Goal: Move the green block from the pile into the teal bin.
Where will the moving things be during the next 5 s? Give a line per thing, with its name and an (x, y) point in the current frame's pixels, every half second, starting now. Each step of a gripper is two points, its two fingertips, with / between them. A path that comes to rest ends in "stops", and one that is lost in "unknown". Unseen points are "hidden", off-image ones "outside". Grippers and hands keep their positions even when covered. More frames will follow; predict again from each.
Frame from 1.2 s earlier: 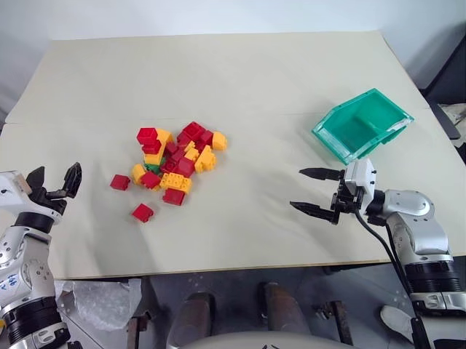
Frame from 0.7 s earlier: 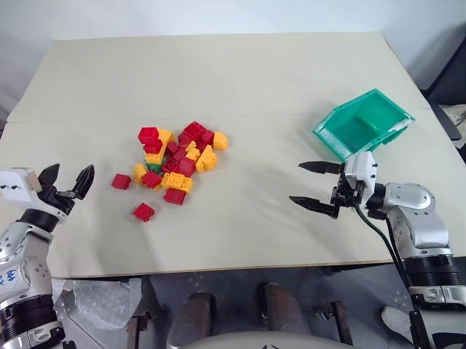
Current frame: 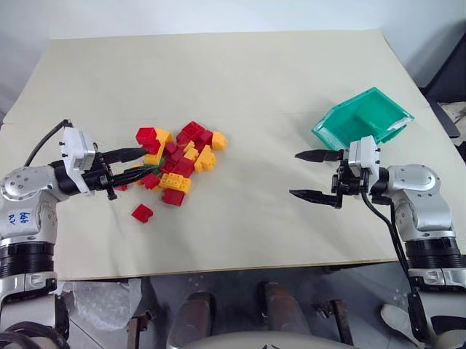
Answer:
green block: (154, 166) (154, 163) (154, 163) (154, 166) (157, 165) (157, 163) (159, 157) (163, 151) (165, 150) stops
small red block: (147, 136) (163, 124) (178, 115) (187, 111) (189, 111) (190, 111) (192, 110) stops
square red block: (151, 146) (152, 143) (150, 142) (146, 143) (149, 142) (149, 141) (151, 140) (153, 139) (152, 139) (153, 138) (155, 135)
long yellow block: (155, 153) (144, 145) (133, 140) (128, 140) (131, 139) (132, 138) (134, 137) stops
small red block: (150, 180) (150, 180) (151, 184) (153, 192) (156, 191) (156, 190) (157, 189) stops
left gripper: (148, 151)/(156, 168) (156, 145)/(162, 152) (147, 145)/(152, 148) (123, 157)/(129, 162) (108, 153)/(130, 172) (127, 153)/(151, 173) (147, 154)/(164, 169) (152, 146)/(159, 152) (151, 135)/(159, 143) (152, 137)/(172, 157) (155, 136)/(171, 151)
right gripper: (294, 156)/(288, 191) (296, 162)/(287, 196) (295, 158)/(286, 193) (293, 151)/(284, 186) (286, 149)/(279, 183) (284, 155)/(277, 188) (286, 159)/(277, 192) (288, 158)/(279, 192) (290, 156)/(280, 189) stops

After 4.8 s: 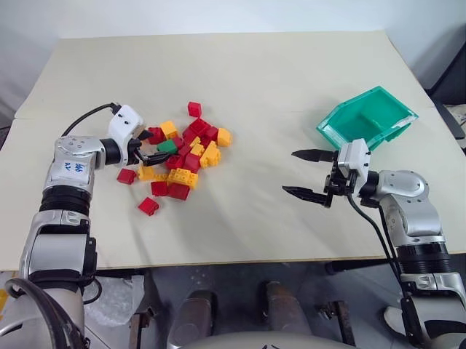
green block: (167, 148) (164, 143) (175, 124) (216, 139) (252, 160) (287, 180) (283, 180) (282, 180) (282, 177) (283, 172) hidden
small red block: (178, 142) (178, 142) (208, 117) (225, 119) (229, 120) (233, 120) (229, 120) (227, 120) stops
left gripper: (154, 135)/(173, 153) (157, 137)/(167, 148) (167, 118)/(176, 131) (207, 127)/(214, 144) (243, 141)/(247, 164) (278, 155)/(280, 183) (228, 153)/(232, 184) (166, 161)/(173, 194) (166, 163)/(175, 197) (182, 152)/(195, 184) (205, 135)/(222, 167)
right gripper: (291, 154)/(282, 187) (292, 153)/(282, 186) (296, 151)/(284, 183) (316, 148)/(299, 178) (339, 146)/(316, 173) (363, 144)/(332, 168) (342, 151)/(321, 177) (318, 160)/(307, 187) (292, 161)/(284, 183) (313, 138)/(307, 153) (359, 104)/(358, 116)

